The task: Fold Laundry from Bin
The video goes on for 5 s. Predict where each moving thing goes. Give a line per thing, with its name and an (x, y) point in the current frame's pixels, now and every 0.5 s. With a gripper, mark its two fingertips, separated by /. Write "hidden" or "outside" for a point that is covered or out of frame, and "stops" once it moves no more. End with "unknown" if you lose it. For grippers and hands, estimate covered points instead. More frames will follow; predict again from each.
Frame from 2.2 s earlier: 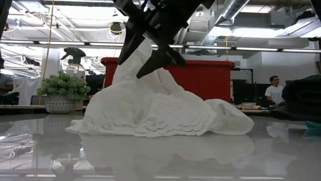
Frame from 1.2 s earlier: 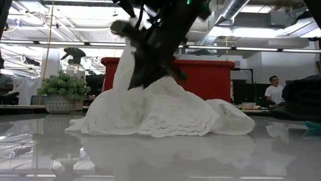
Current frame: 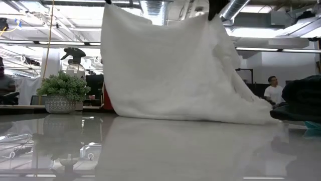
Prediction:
white garment: (172, 73) (169, 65) (176, 64) (197, 94) (197, 107) (196, 108) (196, 108) (196, 108) (196, 108) (196, 108) (191, 108)
robot's left gripper: (110, 4)/(110, 4) outside outside outside outside (58, 11)/outside (104, 50)/(108, 41) (139, 81)/(145, 76) (139, 105)/(144, 104) (138, 120)/(138, 120) (122, 79)/(122, 79)
robot's right gripper: (212, 22)/(212, 22) outside outside outside outside (225, 44)/(233, 46) (229, 60)/(238, 60) (258, 60)/(273, 60) (257, 69)/(272, 70) (252, 67)/(266, 69) (247, 70)/(261, 72)

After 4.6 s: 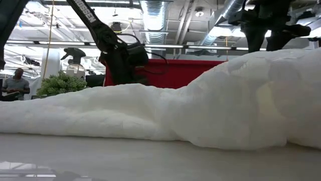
white garment: (196, 108) (190, 108) (185, 108) (178, 107) (164, 101) (156, 99) (158, 107) stops
robot's left gripper: (136, 116)/(136, 116) (121, 73)/(121, 73) (103, 73)/(103, 73) (103, 74)/(103, 74) (101, 68)/(101, 68) (100, 60)/(100, 60) (87, 80)/(87, 80) (81, 86)/(81, 86) stops
robot's right gripper: (253, 67)/(267, 69) (240, 74)/(253, 75) (213, 105)/(224, 106) (204, 121)/(216, 122) (214, 97)/(215, 97) (219, 85)/(220, 85) (232, 94)/(236, 94) (213, 74)/(219, 75) (218, 90)/(216, 95) (228, 103)/(227, 105) (230, 81)/(229, 81)

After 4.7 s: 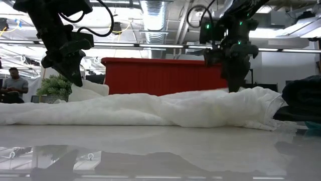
white garment: (158, 108) (158, 109) (158, 109) (158, 109) (158, 109) (158, 109) (160, 101) (160, 83) (167, 67) (168, 56) (157, 49)
robot's left gripper: (81, 86)/(81, 86) (82, 86)/(82, 86) (82, 86)/(82, 86) (82, 86)/(82, 86) (82, 86)/(82, 86) (82, 85)/(82, 85) (98, 63)/(98, 63) (109, 21)/(109, 21) outside outside outside
robot's right gripper: (232, 101)/(231, 101) (246, 80)/(243, 82) (243, 85)/(238, 89) (245, 99)/(239, 104) (243, 109)/(239, 113) (243, 114)/(243, 114) (229, 73)/(228, 73) (231, 32)/(231, 32) outside outside outside

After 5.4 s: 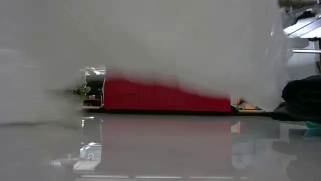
white garment: (140, 43) (140, 60) (145, 60) (143, 57) (129, 56) (137, 65) (141, 78) (142, 90) (143, 103) (137, 113) (137, 108)
robot's left gripper: outside outside outside outside outside outside (67, 36)/(67, 36) (90, 52)/(90, 52) (90, 70)/(90, 70) (46, 117)/(46, 117) (50, 75)/(50, 75)
robot's right gripper: outside outside outside outside outside outside (221, 34)/(221, 34) (225, 53)/(226, 53) (222, 79)/(222, 79) (244, 100)/(244, 100) (233, 78)/(233, 78)

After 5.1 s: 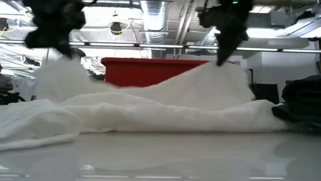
white garment: (138, 107) (135, 105) (130, 112) (128, 112) (128, 113) stops
robot's left gripper: (70, 61)/(70, 61) (88, 66)/(88, 66) (91, 78)/(91, 78) (98, 63)/(98, 63) (85, 84)/(85, 84) (96, 59)/(97, 58) (95, 25)/(96, 23) (44, 16)/(45, 13) outside outside outside
robot's right gripper: (220, 71)/(220, 71) (213, 74)/(213, 74) (220, 99)/(220, 99) (223, 97)/(223, 97) (225, 100)/(226, 99) (221, 85)/(225, 86) (169, 43)/(174, 53) (120, 50)/(124, 59) (87, 61)/(88, 64) (63, 85)/(63, 85) (83, 101)/(83, 101)

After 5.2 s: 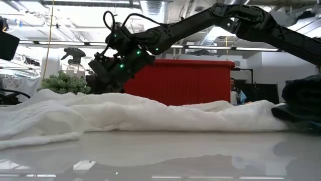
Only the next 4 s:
white garment: (128, 116) (127, 116) (122, 119) (120, 121) stops
robot's left gripper: outside outside outside outside outside outside outside outside (28, 75)/(28, 75)
robot's right gripper: (86, 102)/(87, 102) (97, 114)/(97, 114) (99, 106)/(99, 106) (82, 64)/(83, 66) (61, 65)/(68, 70) (64, 96)/(72, 97) (70, 84)/(70, 84) (88, 82)/(88, 82) (88, 84)/(88, 85)

